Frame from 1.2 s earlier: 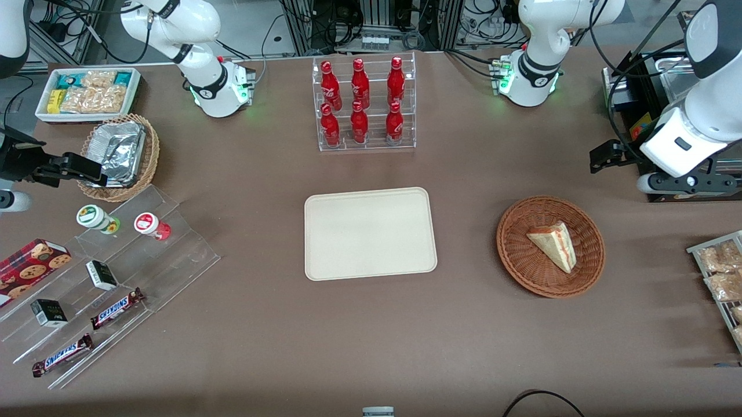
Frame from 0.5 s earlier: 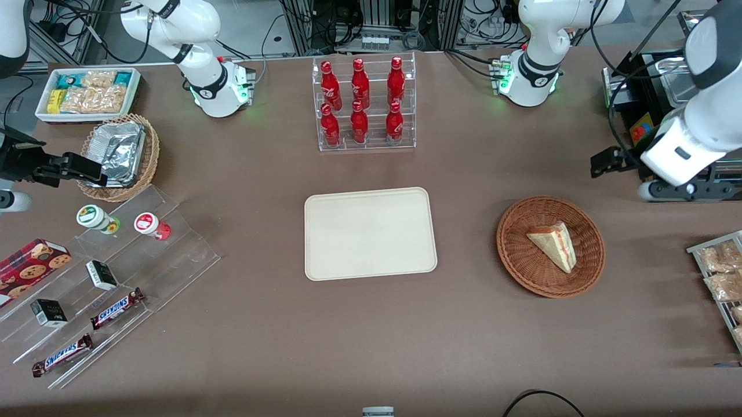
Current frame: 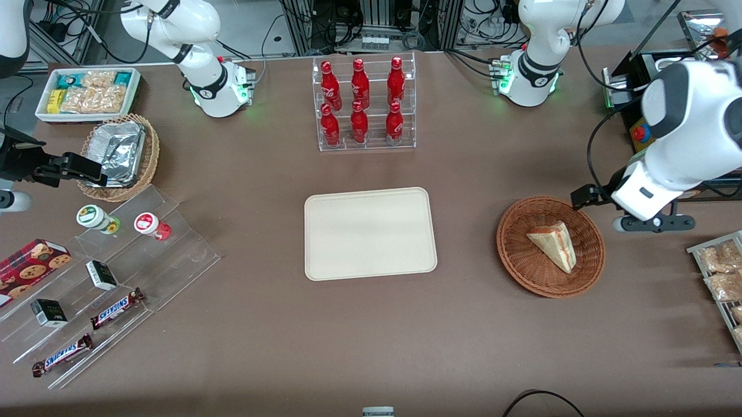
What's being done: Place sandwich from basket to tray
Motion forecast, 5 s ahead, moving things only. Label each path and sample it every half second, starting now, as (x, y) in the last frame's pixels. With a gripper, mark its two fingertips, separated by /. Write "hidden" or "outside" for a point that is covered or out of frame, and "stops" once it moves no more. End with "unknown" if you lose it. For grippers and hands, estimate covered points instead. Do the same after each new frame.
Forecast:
triangular sandwich: (555, 244) (555, 244) (555, 244) (555, 244) (555, 244) (555, 244) (543, 243) (479, 245) (413, 241) (377, 237) (375, 237)
gripper: (577, 206)/(617, 204) (564, 230)/(597, 220) (558, 246)/(581, 224) (551, 245)/(572, 224) (547, 243)/(565, 224) (558, 233)/(565, 227) (544, 231)/(549, 228) (475, 226)/(481, 224) (413, 218)/(418, 217) (377, 219)/(382, 218) (373, 224)/(379, 223)

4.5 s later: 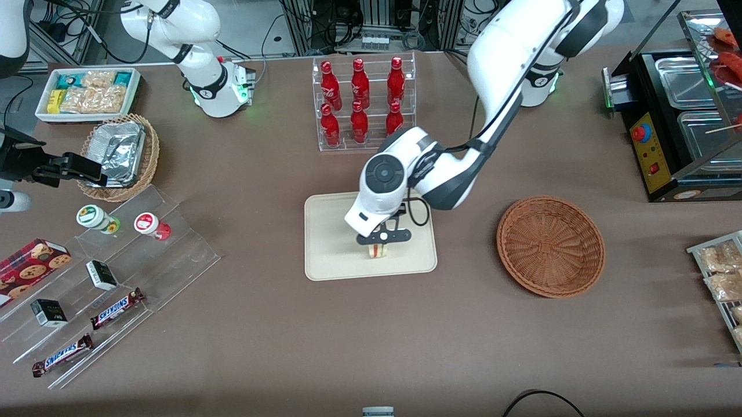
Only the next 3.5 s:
gripper: (378, 219)/(384, 218) (373, 224)/(378, 223) (373, 223)/(378, 222) (361, 227)/(381, 223) (386, 233)/(422, 226) (457, 244)/(496, 239) (524, 224)/(565, 221) (559, 180)/(603, 180)

